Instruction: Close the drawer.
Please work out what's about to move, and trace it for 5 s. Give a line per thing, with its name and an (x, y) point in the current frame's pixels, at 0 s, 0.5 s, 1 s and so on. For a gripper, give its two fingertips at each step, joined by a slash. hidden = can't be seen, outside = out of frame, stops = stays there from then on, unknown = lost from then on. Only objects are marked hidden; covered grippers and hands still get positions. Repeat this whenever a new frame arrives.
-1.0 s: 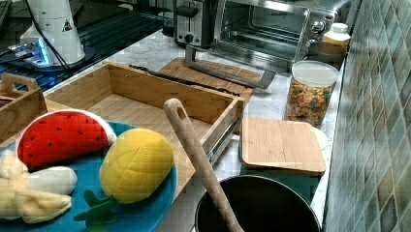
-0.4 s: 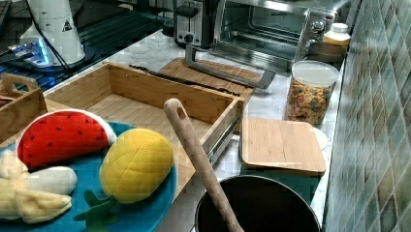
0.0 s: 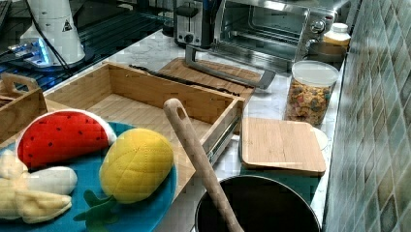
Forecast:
wooden drawer with black handle: (146, 117) (146, 117) (146, 117) (144, 118) (141, 121) (138, 124) (122, 136) (87, 160) (80, 166) stops
black robot gripper: outside outside (203, 87)/(207, 87) (198, 87)/(202, 88) (190, 87)/(194, 88) (182, 88)/(186, 89) (165, 98)/(170, 99) (136, 122)/(141, 123) (130, 127)/(136, 129) stops

